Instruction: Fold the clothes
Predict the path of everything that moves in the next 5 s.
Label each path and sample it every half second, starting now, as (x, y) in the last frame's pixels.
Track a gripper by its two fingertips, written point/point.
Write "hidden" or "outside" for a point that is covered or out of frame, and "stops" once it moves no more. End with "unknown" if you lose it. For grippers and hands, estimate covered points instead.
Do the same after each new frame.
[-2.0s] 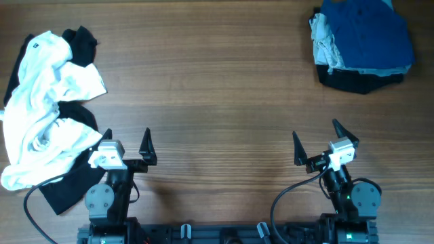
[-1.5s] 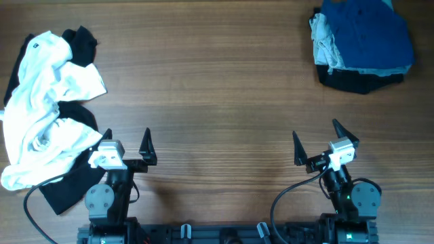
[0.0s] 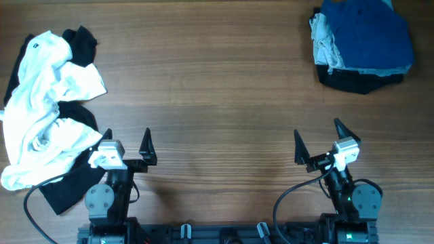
white t-shirt with black logo: (46, 112) (46, 112) (46, 112) (46, 112) (46, 112) (46, 112) (46, 112) (46, 112) (46, 112) (47, 109) (60, 98)
robot's left gripper: (111, 130)/(146, 129) (111, 130)/(146, 129) (110, 127)/(145, 125) (110, 108)/(145, 102) (110, 89)/(146, 82) (103, 85)/(139, 75) (86, 121)/(110, 104) (50, 144)/(71, 120) (49, 151)/(70, 126) (68, 138)/(68, 138) (115, 84)/(115, 84)
robot's right gripper: (295, 133)/(333, 122) (296, 132)/(335, 120) (294, 130)/(333, 117) (287, 108)/(324, 88) (279, 83)/(308, 67) (280, 69)/(308, 58) (280, 73)/(308, 63) (279, 72)/(306, 65) stops

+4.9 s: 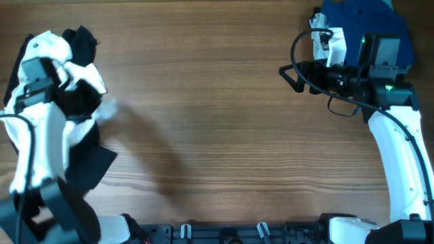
white t-shirt with black logo: (53, 99) (90, 92) (124, 82) (154, 68) (192, 75) (190, 74) (188, 73) (187, 72) (197, 69) (247, 58) (276, 49)
robot's left gripper: (100, 97)/(100, 97) (192, 61)/(192, 61) (251, 47)/(251, 47) outside outside outside outside outside outside outside outside
robot's right gripper: (280, 71)/(305, 65) (309, 58)/(337, 55) (351, 57)/(382, 60) (309, 66)/(336, 62) (254, 72)/(273, 60) (227, 86)/(238, 70) (211, 85)/(223, 68) (197, 84)/(205, 72) (219, 76)/(219, 76) (295, 44)/(295, 44) (329, 44)/(329, 43)

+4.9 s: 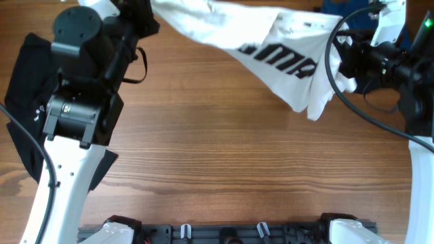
white t-shirt with black logo: (273, 46) (290, 58) (282, 68) (277, 78) (263, 82) (258, 91) (258, 93) (258, 93) (257, 94) (254, 96) (228, 105)
robot's left gripper: outside outside outside (178, 12)/(197, 6) (107, 32)/(131, 14) (110, 62)/(136, 45) (188, 104)/(213, 100) (204, 122)/(221, 120) (212, 119)/(220, 117) (208, 121)/(208, 121) (172, 126)/(173, 126)
robot's right gripper: (329, 40)/(330, 40) (339, 47)/(339, 47) (315, 51)/(316, 51) (276, 60)/(276, 60) (245, 75)/(256, 71) (236, 87)/(264, 78) (270, 69)/(300, 67) stops

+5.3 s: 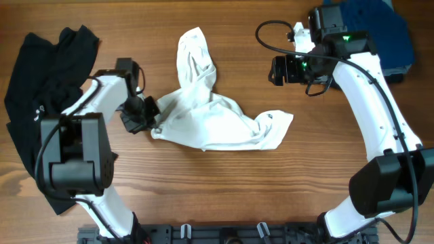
white t-shirt with black logo: (211, 111) (209, 112) (208, 113) (210, 109) (215, 103) (217, 97) (204, 93) (187, 85) (171, 75) (177, 72) (177, 73)
robot's left gripper: (154, 127)/(154, 126) (149, 126)/(149, 126) (149, 126)/(149, 126) (149, 126)/(149, 126) (150, 122)/(150, 122) (141, 119)/(141, 118) (130, 74)/(130, 74) (148, 16)/(148, 16) outside stops
robot's right gripper: (270, 76)/(301, 75) (219, 99)/(244, 88) (204, 110)/(224, 99) (225, 96)/(225, 96) (279, 58)/(279, 58) (326, 28)/(327, 28) (273, 58)/(300, 58) (250, 64)/(274, 62) (219, 62)/(239, 55) (193, 58)/(216, 52) (195, 79)/(214, 75)

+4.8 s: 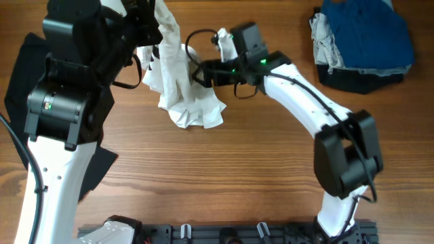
white t-shirt with black logo: (177, 73) (178, 73) (188, 73) (191, 78) (195, 88) (201, 113) (216, 111) (236, 91) (227, 83) stops
robot's left gripper: outside outside (129, 3)/(129, 3) (72, 12)/(72, 12) (46, 42)/(46, 42) (1, 83)/(1, 83) (36, 90)/(37, 90) (95, 66)/(95, 66) (113, 48)/(114, 47) (99, 69)/(127, 56) (108, 111)/(140, 100)
robot's right gripper: (195, 76)/(216, 72) (198, 64)/(208, 63) (248, 64)/(248, 64) (334, 52)/(335, 52) (348, 67)/(348, 67) (393, 81)/(394, 81) (368, 49)/(368, 49) (320, 19)/(320, 19) (295, 5)/(295, 5) (285, 21)/(313, 23) (288, 55)/(319, 61)

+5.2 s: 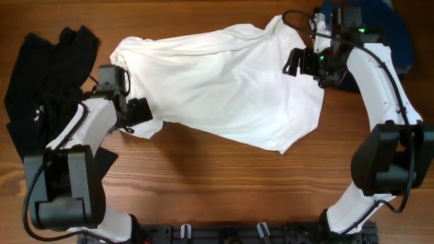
robot's left gripper: (115, 124)/(144, 114) (125, 117)/(139, 114) (136, 115)/(136, 115) stops
robot's right gripper: (286, 70)/(315, 76) (283, 78)/(310, 84) (284, 98)/(308, 104) (284, 129)/(303, 137) (301, 147)/(301, 147) (311, 127)/(311, 127) (289, 88)/(298, 90) (284, 101)/(304, 104) (301, 118)/(320, 123) (289, 116)/(306, 120) (287, 101)/(304, 104)

